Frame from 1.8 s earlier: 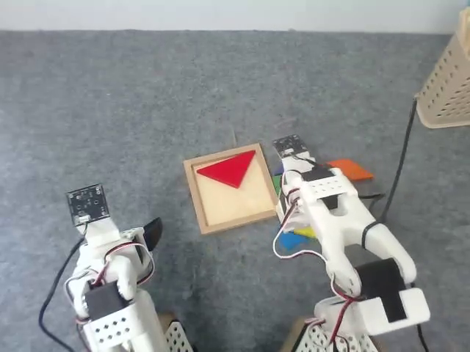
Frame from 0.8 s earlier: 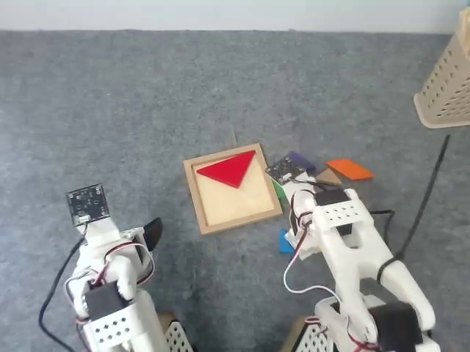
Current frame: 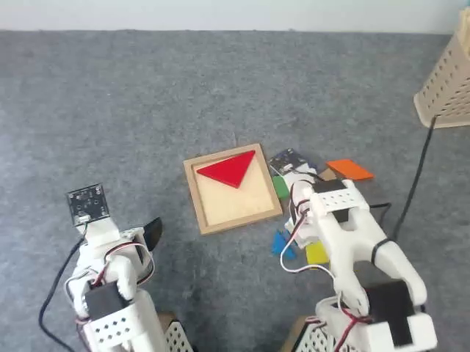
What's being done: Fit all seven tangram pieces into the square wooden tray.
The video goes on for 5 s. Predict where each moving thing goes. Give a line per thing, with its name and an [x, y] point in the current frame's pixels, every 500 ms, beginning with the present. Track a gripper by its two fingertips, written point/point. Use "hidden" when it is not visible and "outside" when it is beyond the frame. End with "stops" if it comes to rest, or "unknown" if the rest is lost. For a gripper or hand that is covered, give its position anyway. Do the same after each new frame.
yellow large triangle: [323, 252] [330, 267] [330, 267] [330, 267] [355, 223] [355, 215] [355, 215] [354, 214] [353, 211] hidden [348, 207]
right gripper: [308, 243]/[317, 237] [308, 249]/[319, 241] [317, 265]/[328, 257] [308, 271]/[329, 260] [341, 230]/[357, 223] [345, 213]/[360, 205] [350, 229]/[360, 209] [352, 240]/[360, 212] [344, 234]/[357, 211] [339, 224]/[354, 207] [304, 200]/[320, 188]

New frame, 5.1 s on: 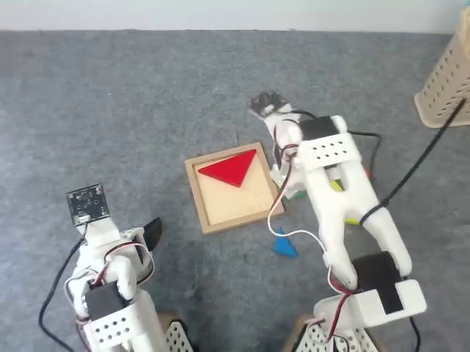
yellow large triangle: [347, 207] [344, 208] [344, 209] [344, 210] hidden [341, 207] [340, 206] [337, 206] [335, 208] [331, 208] [327, 207]
right gripper: [295, 196]/[312, 184] [330, 212]/[345, 197] [329, 218]/[345, 202] [328, 221]/[345, 204] [326, 227]/[345, 204] [338, 238]/[351, 203] [336, 237]/[351, 200] [328, 232]/[348, 201] [319, 228]/[344, 202] [310, 221]/[339, 203] [302, 215]/[334, 201]

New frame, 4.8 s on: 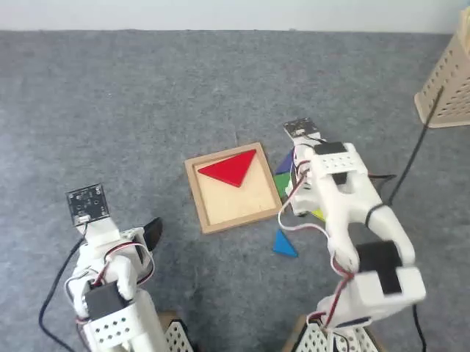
yellow large triangle: [328, 207] [326, 206] [325, 206] [320, 204] [295, 196] [271, 187] [259, 183] [257, 183] [256, 183] [254, 184] [251, 185]
right gripper: [303, 216]/[334, 202] [302, 214]/[333, 201] [301, 211]/[332, 200] [295, 208]/[326, 197] [271, 201]/[301, 189] [246, 194]/[275, 181] [237, 187]/[265, 174] [245, 182]/[270, 172] [278, 189]/[288, 186] [275, 190]/[284, 187] [272, 191]/[281, 187]

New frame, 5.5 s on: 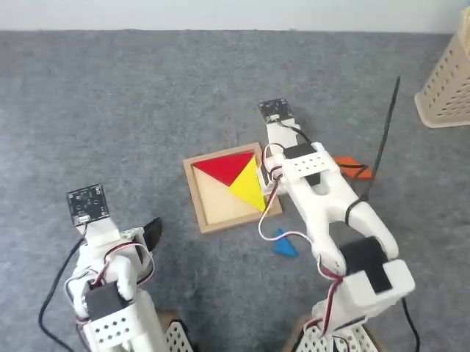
orange parallelogram: [351, 168] [351, 168] [351, 168] [351, 168] [351, 168] hidden [351, 168] [346, 163] [342, 158] hidden [342, 178]
right gripper: [269, 191]/[278, 188] [264, 191]/[273, 187] [259, 190]/[268, 186] [274, 197]/[283, 193] [309, 194]/[320, 191] [339, 187]/[354, 175] [342, 193]/[358, 165] [345, 188]/[356, 165] [333, 181]/[343, 167] [298, 181]/[309, 173] [255, 194]/[266, 186]

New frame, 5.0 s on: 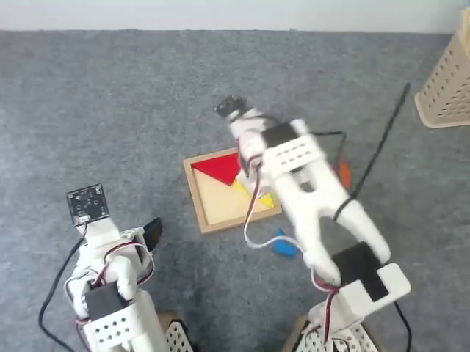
yellow large triangle: [254, 182] [254, 182] [258, 188] [261, 195] stops
red large triangle: [225, 166] [225, 166] [230, 173] [234, 179] stops
square wooden tray: [232, 188] [232, 188] [236, 193] [239, 199] stops
blue small triangle: [284, 245] [284, 245] [286, 249] [288, 252] stops
right gripper: [255, 194]/[266, 186] [245, 213]/[255, 205] [254, 218]/[263, 211] [263, 223]/[272, 216] [264, 219]/[273, 212] [271, 206]/[281, 200] [293, 195]/[306, 189] [321, 185]/[338, 179] [332, 183]/[352, 177] [332, 186]/[354, 181] [333, 189]/[356, 184]

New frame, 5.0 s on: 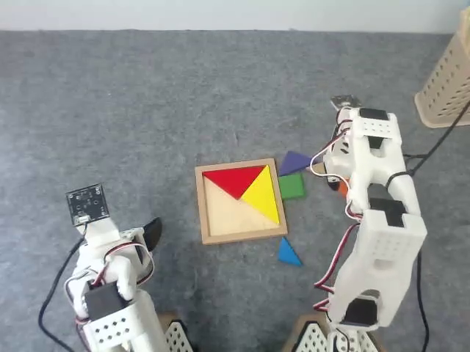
orange parallelogram: [343, 179] [343, 178] [338, 184] hidden [223, 190] [223, 193] [222, 198] [222, 201] [222, 202] [218, 202] [214, 203]
right gripper: [333, 189]/[356, 184] [335, 187]/[355, 182] [329, 188]/[347, 183] [273, 198]/[289, 189] [224, 202]/[238, 190] [214, 204]/[228, 191] [213, 209]/[228, 196] [210, 209]/[228, 195] [228, 210]/[241, 201] [235, 218]/[244, 212] [227, 225]/[236, 219]

